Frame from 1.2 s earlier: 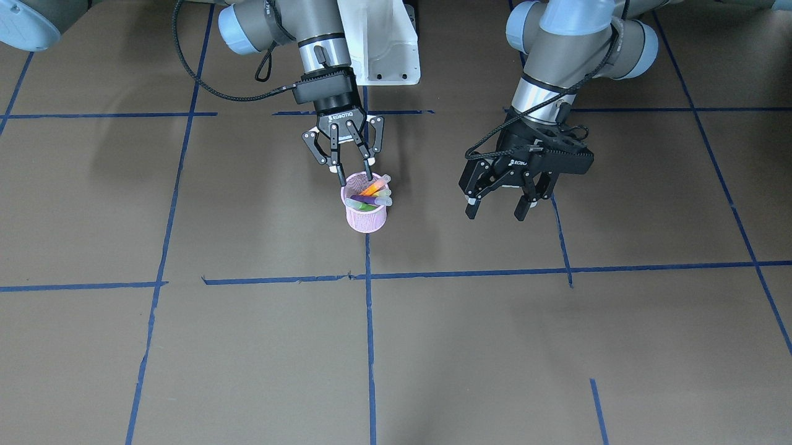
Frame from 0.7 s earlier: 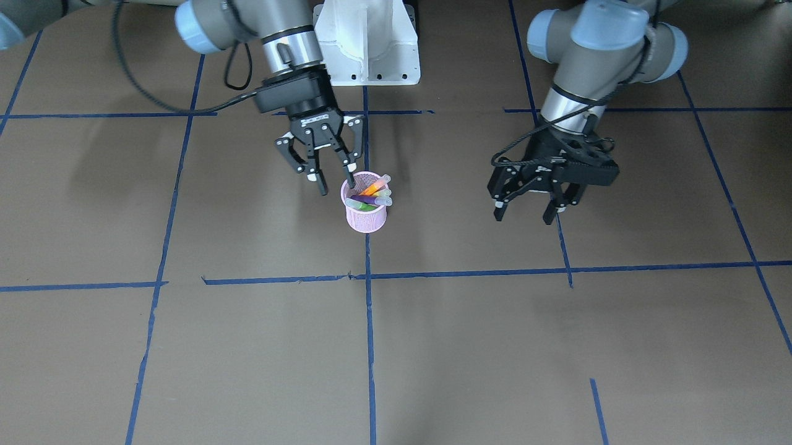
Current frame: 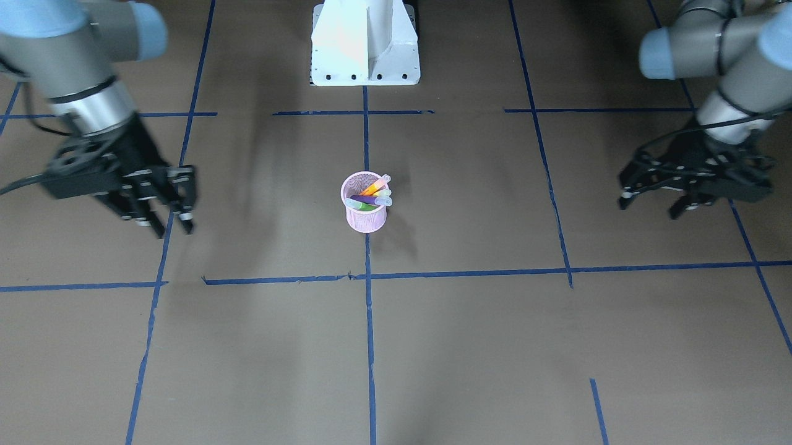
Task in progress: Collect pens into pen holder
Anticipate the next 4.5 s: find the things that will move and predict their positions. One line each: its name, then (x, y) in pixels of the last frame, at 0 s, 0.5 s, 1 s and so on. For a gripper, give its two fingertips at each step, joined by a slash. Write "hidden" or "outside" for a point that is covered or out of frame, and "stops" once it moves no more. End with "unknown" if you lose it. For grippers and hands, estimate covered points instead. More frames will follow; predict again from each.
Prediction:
robot's left gripper: (667, 216)/(620, 207) (779, 199)/(726, 187) outside outside outside outside outside outside outside outside
robot's right gripper: (193, 230)/(168, 235) (30, 217)/(2, 222) outside outside outside outside outside outside stops

